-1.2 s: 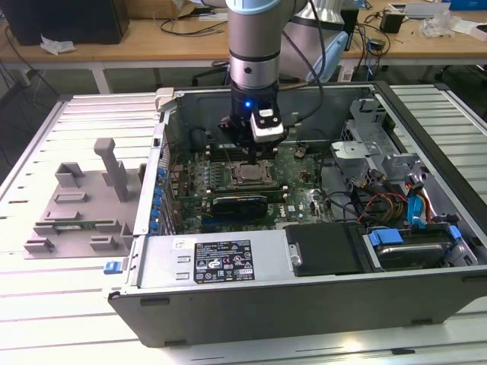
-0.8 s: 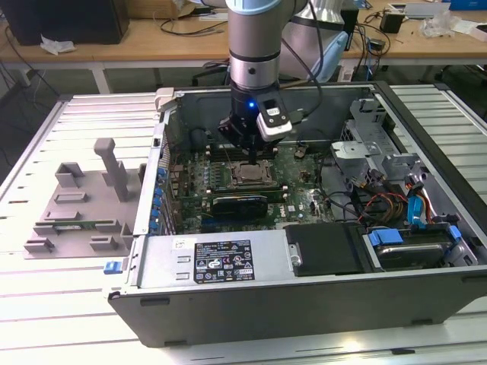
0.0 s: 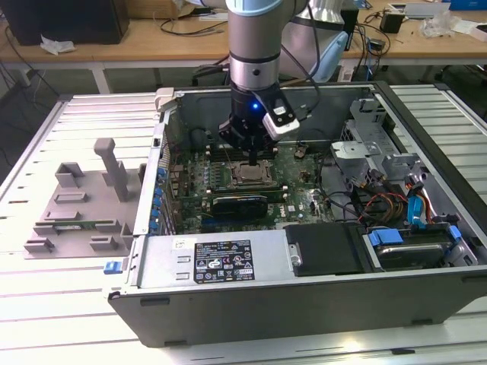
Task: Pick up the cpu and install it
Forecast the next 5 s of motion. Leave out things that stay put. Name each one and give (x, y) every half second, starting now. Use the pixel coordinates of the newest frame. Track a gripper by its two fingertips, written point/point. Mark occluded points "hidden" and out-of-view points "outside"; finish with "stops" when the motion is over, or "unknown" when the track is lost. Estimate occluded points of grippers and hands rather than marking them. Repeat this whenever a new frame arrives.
gripper: (253, 164)/(253, 164) (253, 164)/(252, 164) (252, 165)/(252, 165) (252, 165)/(252, 165) (252, 165)/(252, 165) (251, 165)/(251, 165) (243, 165)/(242, 165) (236, 165)/(235, 165) (231, 165)/(230, 165) (230, 159)/(230, 160) (227, 156)/(227, 156)

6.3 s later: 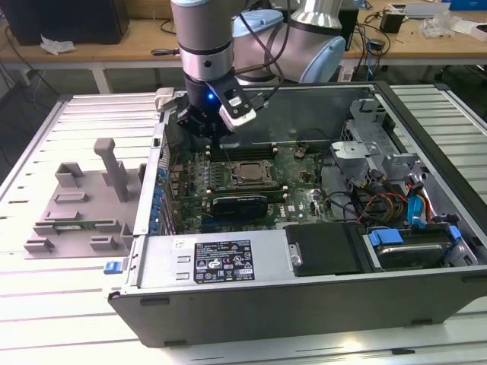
thin silver socket lever: (227, 154) (227, 154) (230, 153) (234, 151) (237, 152) (239, 153) (241, 154) (243, 155) stops
gripper: (217, 148)/(217, 148) (216, 141)/(216, 141) (220, 141)/(220, 141) (233, 141)/(232, 141) (237, 140)/(236, 140) (239, 142)/(238, 142) (240, 146)/(240, 146) (243, 148)/(243, 148) (246, 150)/(246, 150) stops

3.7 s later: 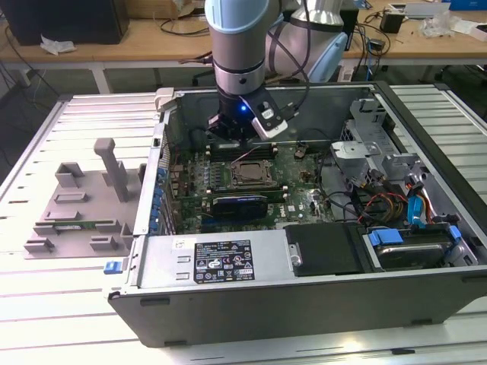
gripper: (244, 149)/(244, 149) (247, 151)/(247, 151) (249, 152)/(248, 152) (249, 151)/(248, 151) (254, 153)/(253, 153) stops

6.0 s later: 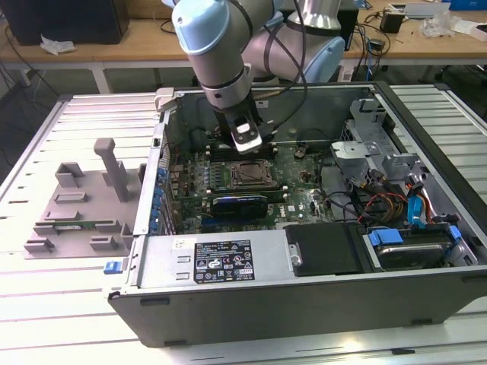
gripper: (254, 158)/(254, 158) (255, 160)/(255, 160) (255, 160)/(255, 160) (255, 160)/(255, 160) (255, 157)/(255, 157) (256, 157)/(255, 157) (256, 163)/(256, 163) (256, 165)/(256, 165) (255, 166)/(255, 166) (247, 168)/(246, 168) (247, 168)/(246, 168)

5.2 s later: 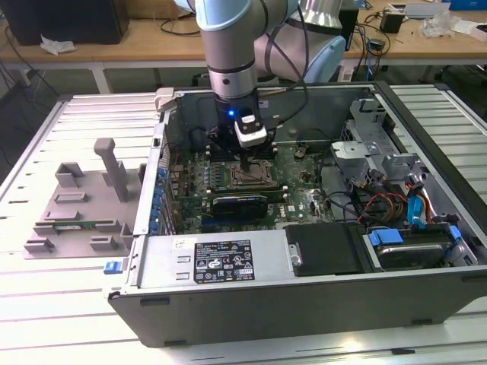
gripper: (247, 168)/(246, 168) (249, 167)/(248, 167) (250, 164)/(250, 164) (251, 160)/(250, 160) (252, 158)/(251, 158) (252, 162)/(252, 162) (253, 165)/(252, 165) (253, 165)/(252, 165) (253, 165)/(252, 165) (253, 166)/(252, 166) (253, 172)/(253, 172)

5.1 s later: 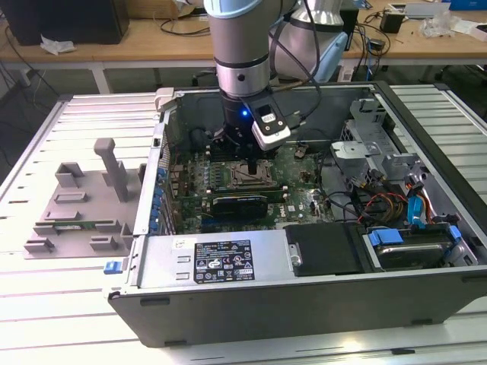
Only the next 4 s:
gripper: (253, 173)/(253, 173) (254, 177)/(253, 177) (252, 177)/(252, 177) (250, 178)/(250, 178) (243, 182)/(242, 182) (239, 183)/(239, 183) stops

